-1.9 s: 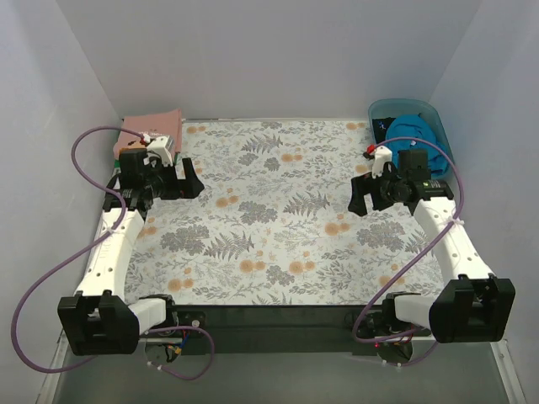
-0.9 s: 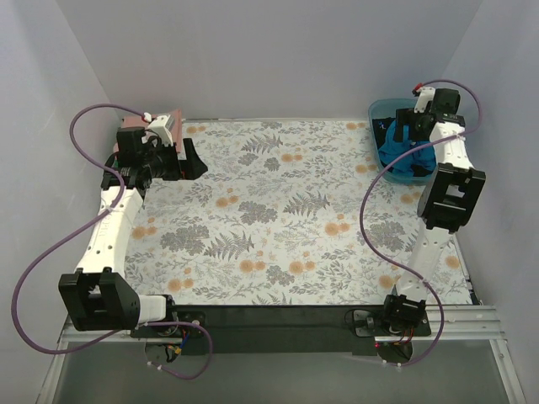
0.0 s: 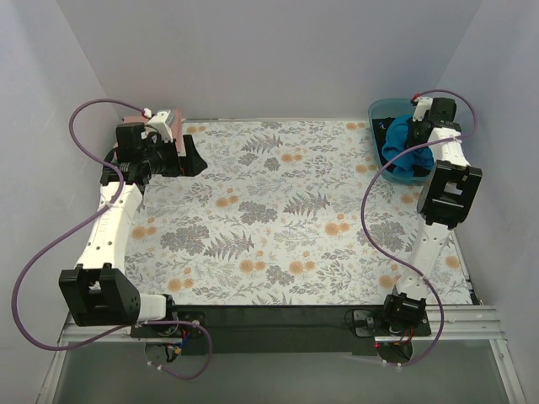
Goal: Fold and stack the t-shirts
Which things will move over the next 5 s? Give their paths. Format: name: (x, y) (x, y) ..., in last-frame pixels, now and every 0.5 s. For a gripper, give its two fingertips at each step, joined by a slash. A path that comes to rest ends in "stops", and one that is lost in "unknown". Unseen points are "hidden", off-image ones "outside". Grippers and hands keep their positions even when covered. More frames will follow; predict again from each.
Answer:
teal t-shirt: (410, 146) (432, 114) (418, 116) (421, 129) (433, 129) (433, 125) (406, 139) (406, 137) (417, 124) (431, 104) (396, 107)
black t-shirt: (403, 145) (402, 143) (394, 132) (393, 134) (402, 129) (402, 136) (399, 148) stops
robot's right gripper: (409, 143)/(409, 143) (437, 87)/(437, 87) (443, 60)/(443, 59) (444, 73)/(444, 73) (472, 73)/(472, 73) (457, 80)/(457, 80) (403, 126)/(410, 124) (407, 119)/(407, 119) (421, 96)/(421, 96) (484, 14)/(484, 14) outside

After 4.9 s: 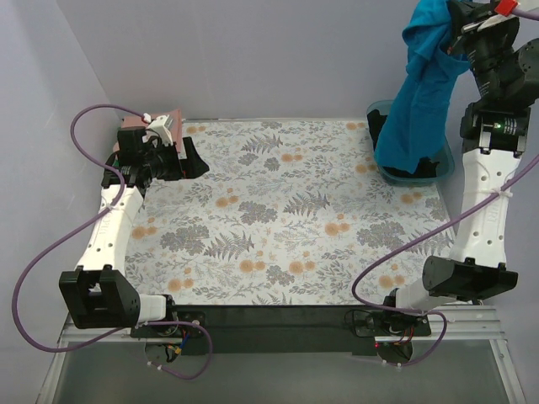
teal t-shirt: (421, 93) (330, 144) (292, 196) (287, 208) (291, 204) (299, 173) (295, 180) (281, 214) (272, 224) stops
robot's left gripper: (193, 176)/(209, 156) (192, 169)/(207, 148) (196, 171)/(211, 151) (241, 226)/(256, 223) (257, 242)/(269, 245) (237, 212)/(237, 212) (220, 149)/(220, 149) (207, 211)/(207, 211) (195, 205)/(195, 205) (196, 203)/(196, 203) (192, 197)/(192, 197)
robot's right gripper: outside outside (285, 150)/(303, 131) (320, 208)/(336, 201) (324, 211)/(326, 211) (343, 168)/(343, 168) (351, 146)/(351, 146) (317, 235)/(322, 216) (308, 237)/(314, 221) (297, 230)/(300, 225) (315, 269)/(315, 269)

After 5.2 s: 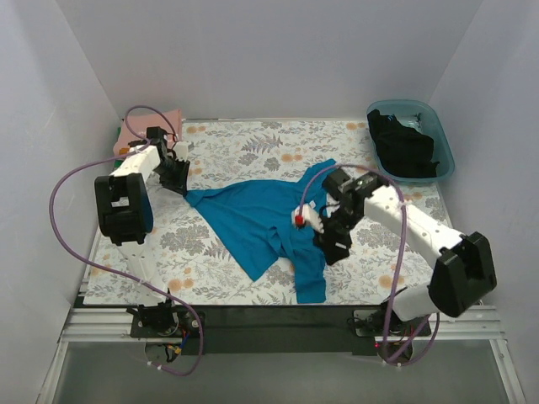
teal t-shirt: (273, 225) (273, 226) (273, 226) (275, 229) (275, 229) (262, 235) (264, 257) (265, 260) stops
robot's left gripper: (189, 195)/(191, 194) (184, 191)/(195, 184) (197, 205)/(207, 199) (197, 208)/(204, 203) (202, 202)/(202, 202) (197, 168)/(197, 167) (191, 188)/(201, 181) (192, 194)/(199, 189) (195, 204)/(202, 200) (198, 195)/(204, 191) (199, 203)/(206, 199)
robot's right gripper: (327, 264)/(325, 250) (313, 198)/(320, 191) (307, 217)/(314, 211) (303, 225)/(308, 216) (277, 249)/(280, 239) (272, 275)/(272, 267) (269, 272)/(267, 259) (285, 241)/(287, 237) (288, 257)/(290, 253) (285, 264)/(286, 260) (284, 264)/(286, 260)

